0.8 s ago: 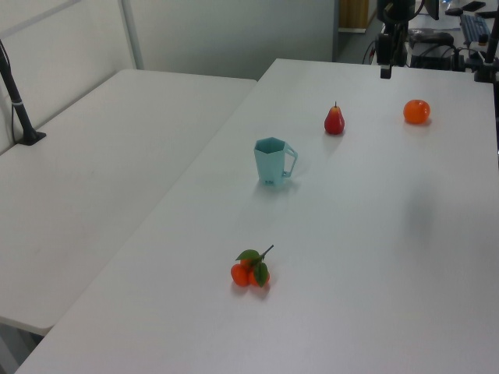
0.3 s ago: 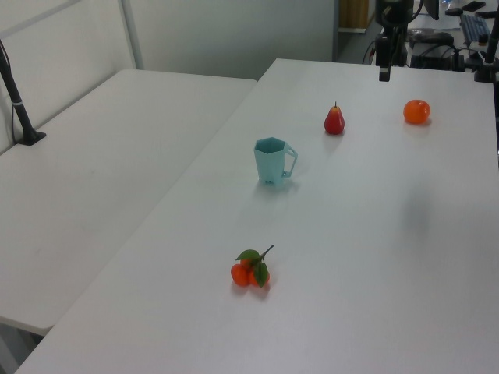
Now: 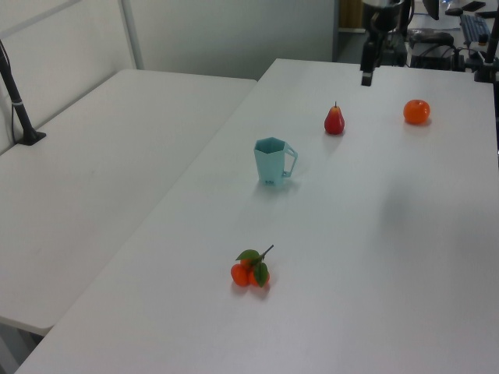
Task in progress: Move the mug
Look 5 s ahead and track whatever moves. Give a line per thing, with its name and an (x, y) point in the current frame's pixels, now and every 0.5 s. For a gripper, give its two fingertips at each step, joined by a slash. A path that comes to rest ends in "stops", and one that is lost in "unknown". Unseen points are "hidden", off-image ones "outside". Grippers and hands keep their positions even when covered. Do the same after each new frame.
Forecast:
light blue hexagonal mug: (274, 161) (274, 161) (274, 161) (274, 161) (274, 159) (275, 146) (289, 137) (329, 140) (349, 156) (358, 163) (363, 164)
gripper: (375, 67)/(366, 84) (336, 101)/(328, 119) (314, 129)/(308, 148) (301, 152)/(295, 171) (295, 161)/(292, 170) (292, 161)/(291, 165) (310, 135)/(307, 139) (359, 144)/(356, 149) (377, 162)/(374, 166) (385, 163)/(380, 171) (387, 130)/(376, 151)

